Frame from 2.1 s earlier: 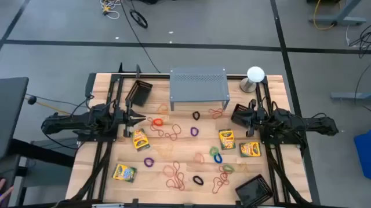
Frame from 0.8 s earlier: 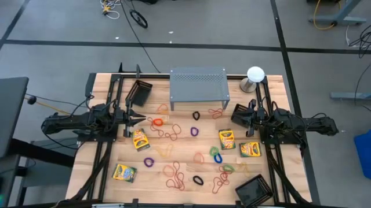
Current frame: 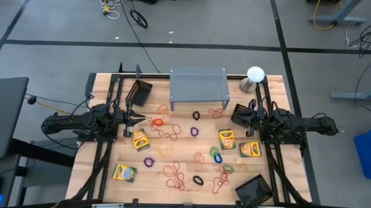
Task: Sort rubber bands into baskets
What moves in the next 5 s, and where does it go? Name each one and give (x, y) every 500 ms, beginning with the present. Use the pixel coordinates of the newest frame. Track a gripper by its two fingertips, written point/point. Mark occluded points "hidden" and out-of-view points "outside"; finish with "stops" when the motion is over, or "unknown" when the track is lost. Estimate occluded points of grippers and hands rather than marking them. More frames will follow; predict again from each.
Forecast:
black plastic basket: (245, 117) (245, 117) (245, 117) (245, 117) (245, 117) (245, 117) (244, 117) (234, 127) (221, 100) (219, 81) (218, 80)
robot's right gripper: (233, 115)/(233, 113) (241, 107)/(242, 105) (228, 110)/(228, 110) (236, 122)/(237, 121) (237, 124)/(240, 119) (237, 124)/(240, 120) (238, 122)/(238, 122) (227, 123)/(227, 123) (216, 87)/(216, 87) (214, 75)/(214, 75) (208, 72)/(211, 72)

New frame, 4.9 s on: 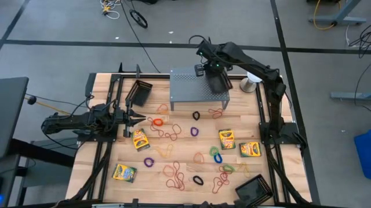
robot's right gripper: (209, 73)/(211, 72) (217, 80)/(220, 75) (218, 91)/(219, 86) (219, 89)/(219, 85) (222, 88)/(222, 87) (224, 89)/(224, 88) (224, 90)/(224, 89) (224, 90)/(224, 89) (225, 90)/(225, 85) (221, 89)/(221, 84) (198, 106)/(198, 105)

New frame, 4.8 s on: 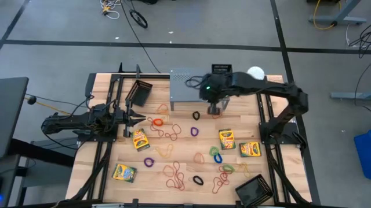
black plastic basket: (254, 191) (254, 191) (254, 191) (254, 191) (254, 191) (254, 191) (254, 191) (254, 191) (254, 191) (248, 190) (239, 189)
robot's right gripper: (206, 98)/(206, 98) (194, 107)/(194, 107) (194, 98)/(194, 98) (193, 95)/(193, 95) (199, 123)/(199, 122) (211, 143)/(211, 143) (223, 148)/(223, 148) (237, 153)/(236, 150) (246, 183)/(244, 177) (246, 184)/(245, 181) (237, 180)/(237, 179)

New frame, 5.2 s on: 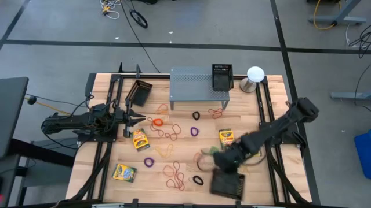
black plastic basket: (227, 184) (197, 147) (191, 141) (191, 141) (189, 130) (186, 116) (184, 102) (193, 85) (198, 80) stops
robot's right gripper: (225, 171)/(225, 171) (199, 138)/(200, 137) (201, 136)/(203, 136) (204, 147)/(204, 139) (199, 156)/(198, 149) (194, 151)/(194, 150) (188, 113)/(188, 112) (197, 91)/(197, 91) (201, 90)/(201, 89) stops

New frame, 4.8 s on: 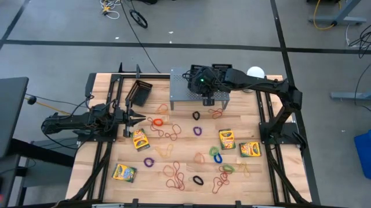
robot's left gripper: (146, 117)/(146, 119) (146, 117)/(146, 119) (146, 117)/(146, 119) (146, 117)/(146, 119) (146, 117)/(146, 119) (146, 116)/(146, 118) (140, 105)/(140, 106) (137, 93)/(139, 94) (132, 85)/(135, 87) (131, 88)/(136, 91) (142, 94)/(146, 97)
robot's right gripper: (201, 91)/(201, 86) (192, 101)/(192, 100) (183, 132)/(183, 132) (192, 141)/(192, 141) (191, 142)/(191, 141) (187, 141)/(187, 141) (186, 142)/(186, 141) (185, 142)/(185, 141) (185, 144)/(185, 144) stops

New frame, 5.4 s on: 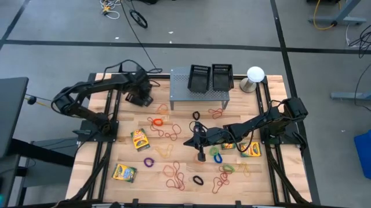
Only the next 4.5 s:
black plastic basket: (139, 93) (140, 94) (145, 100) (161, 127) (168, 137) (172, 135) (173, 135) (172, 135) (172, 133) (166, 134)
robot's left gripper: (144, 96)/(147, 99) (142, 99)/(143, 100) (140, 107)/(140, 107) (154, 137)/(153, 138) (160, 138)/(159, 139) (164, 131)/(161, 135) (174, 140)/(175, 146) (179, 140)/(183, 148) (178, 143)/(179, 147) (170, 146)/(170, 151)
robot's right gripper: (184, 144)/(184, 144) (184, 144)/(184, 144) (190, 143)/(190, 143) (194, 148)/(194, 147) (194, 148)/(194, 148) (194, 148)/(194, 148) (195, 147)/(195, 146) (199, 144)/(199, 144) stops

